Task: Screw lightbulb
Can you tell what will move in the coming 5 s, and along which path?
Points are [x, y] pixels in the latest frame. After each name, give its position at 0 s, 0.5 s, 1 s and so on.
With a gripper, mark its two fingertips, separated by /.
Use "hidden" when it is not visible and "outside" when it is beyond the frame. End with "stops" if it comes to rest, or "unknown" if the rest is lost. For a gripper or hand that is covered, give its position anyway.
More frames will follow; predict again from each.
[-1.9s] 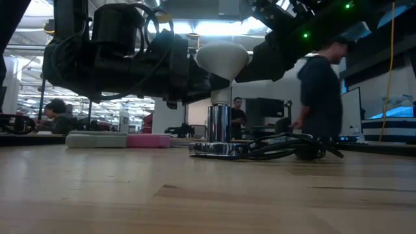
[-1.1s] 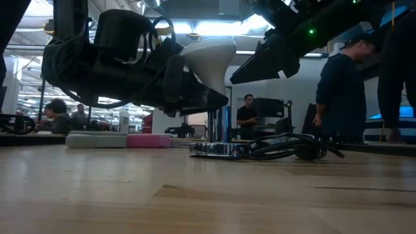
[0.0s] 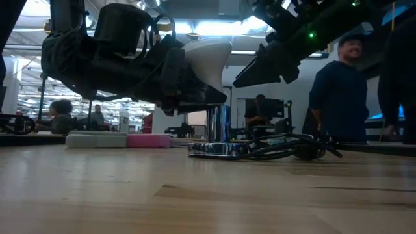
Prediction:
black bundled power cord: [291, 147] [291, 147] [291, 147] [291, 147] [291, 147] [292, 147] [293, 147] [297, 148] stops
robot's left gripper: [221, 105]/[226, 100] [221, 105]/[226, 99] [221, 105]/[226, 98] [221, 105]/[227, 98] [217, 100]/[223, 94] [223, 93]/[228, 86] [224, 92]/[229, 85] [228, 88]/[229, 83] [227, 93]/[225, 88] [222, 96]/[216, 90] [223, 96]/[217, 90]
robot's right gripper: [235, 86]/[238, 80] [237, 90]/[239, 84] [256, 85]/[258, 81] [284, 74]/[284, 70] [282, 90]/[282, 85] [279, 97]/[279, 91] [274, 93]/[275, 88] [278, 97]/[275, 93] [288, 101]/[278, 97] [290, 102]/[278, 97] [258, 112]/[251, 111]

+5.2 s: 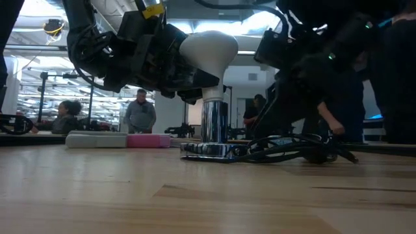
black bundled power cord: [300, 150] [290, 149] [281, 149] [284, 148] [287, 148] stops
robot's right gripper: [257, 136]/[253, 135] [252, 151]/[255, 144] [245, 150]/[249, 142] [248, 116]/[251, 110] [249, 104]/[251, 100] [254, 90]/[255, 90] [238, 118]/[244, 118] [249, 127]/[255, 121] [252, 143]/[259, 135] [249, 114]/[253, 108] [264, 107]/[265, 104]

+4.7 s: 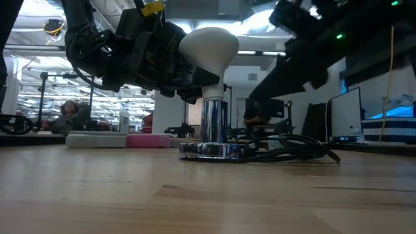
black bundled power cord: [289, 148] [289, 148] [289, 150] [278, 149] [273, 148] [271, 146] [273, 146] [274, 146] stops
robot's left gripper: [224, 92]/[217, 86] [224, 91]/[217, 85] [224, 91]/[218, 85] [224, 91]/[217, 84] [224, 91]/[217, 84] [224, 91]/[218, 84] [225, 92]/[219, 85] [226, 87]/[221, 80] [227, 87]/[222, 80] [227, 87]/[222, 80] [228, 89]/[225, 80]
robot's right gripper: [253, 99]/[255, 94] [272, 127]/[273, 124] [265, 161]/[270, 155] [257, 161]/[265, 155] [257, 157]/[265, 149] [253, 140]/[260, 132] [259, 114]/[262, 107] [265, 116]/[268, 111] [271, 124]/[272, 119] [270, 123]/[271, 117] [260, 159]/[265, 152]

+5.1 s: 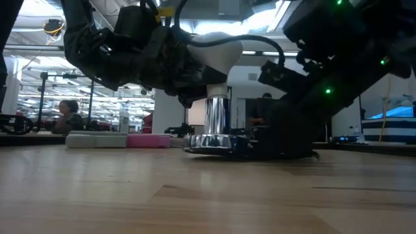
white light bulb: [215, 60] [220, 62] [219, 62] [214, 65] [212, 65] [216, 64] [216, 68] [215, 69] stops
chrome lamp socket base: [216, 130] [206, 126] [206, 127] [211, 131] [213, 133] [210, 131] stops
black bundled power cord: [276, 148] [268, 148] [267, 147] [278, 147] [284, 147] [282, 147] [277, 147] [274, 146] [273, 147] [272, 147] [261, 147]
robot's left gripper: [228, 90]/[226, 81] [227, 95]/[228, 88] [226, 98]/[227, 91] [225, 102]/[225, 95] [226, 99]/[226, 91] [227, 95]/[227, 87] [225, 98]/[228, 92] stops
robot's right gripper: [254, 163]/[260, 156] [234, 150]/[242, 146] [232, 146]/[238, 140] [238, 131]/[236, 117] [239, 138]/[238, 125] [237, 144]/[236, 132] [235, 145]/[237, 136] [236, 145]/[239, 137] [249, 159]/[251, 151] [249, 162]/[250, 158] [222, 141]/[223, 141]

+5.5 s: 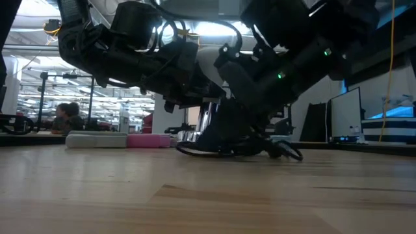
white light bulb: [211, 71] [211, 72] [211, 73] [212, 72] [212, 71] [211, 66] [211, 62] [211, 59] [204, 51] [192, 32] [185, 13]
chrome lamp socket base: [205, 131] [208, 133] [211, 134] [211, 134] [213, 135] [214, 138] [215, 134] [216, 129] [205, 118] [189, 98] [181, 85]
black bundled power cord: [248, 146] [254, 145] [261, 139] [265, 140] [270, 143] [280, 145] [286, 144] [291, 144] [275, 140] [259, 135] [251, 137]
robot's left gripper: [219, 101]/[225, 95] [219, 102]/[225, 97] [219, 102]/[224, 97] [220, 102]/[225, 97] [222, 102]/[226, 97] [225, 102]/[224, 100] [226, 96]/[222, 91] [228, 92]/[226, 86] [227, 90]/[226, 84] [204, 65]/[201, 60] [196, 48]/[192, 40]
robot's right gripper: [199, 145]/[200, 145] [218, 147]/[219, 147] [245, 109]/[244, 108] [247, 113]/[246, 113] [248, 120]/[247, 119] [250, 133]/[249, 131] [250, 133]/[249, 131] [245, 125]/[246, 120] [244, 127]/[244, 121] [236, 121]/[237, 117] [220, 105]/[219, 100]

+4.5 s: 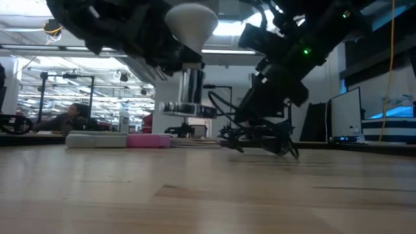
white light bulb: [192, 32] [185, 13] [186, 11] [187, 17] [190, 23] [192, 16] [192, 14] [191, 15] [188, 24] [187, 21] [189, 10]
chrome lamp socket base: [189, 98] [181, 85] [177, 80] [177, 77] [183, 75] [185, 61] [185, 55] [184, 55] [180, 62] [181, 61] [183, 58]
black bundled power cord: [259, 135] [251, 137] [244, 142] [242, 143] [242, 143] [242, 142] [244, 142] [247, 143] [252, 143] stops
robot's left gripper: [204, 65]/[201, 60] [196, 48]/[192, 40] [195, 51]/[193, 38] [195, 53]/[194, 39] [197, 53]/[198, 38] [201, 42]/[201, 26] [200, 33]/[200, 15] [199, 36]/[199, 19] [192, 55]/[194, 38] [194, 51]/[195, 33] [196, 32]/[193, 15]
robot's right gripper: [236, 121]/[237, 117] [220, 105]/[219, 100] [214, 98]/[210, 91] [212, 86]/[208, 78] [211, 71]/[209, 61] [211, 69]/[210, 59] [207, 72]/[205, 65] [207, 72]/[206, 66] [207, 75]/[204, 70] stops

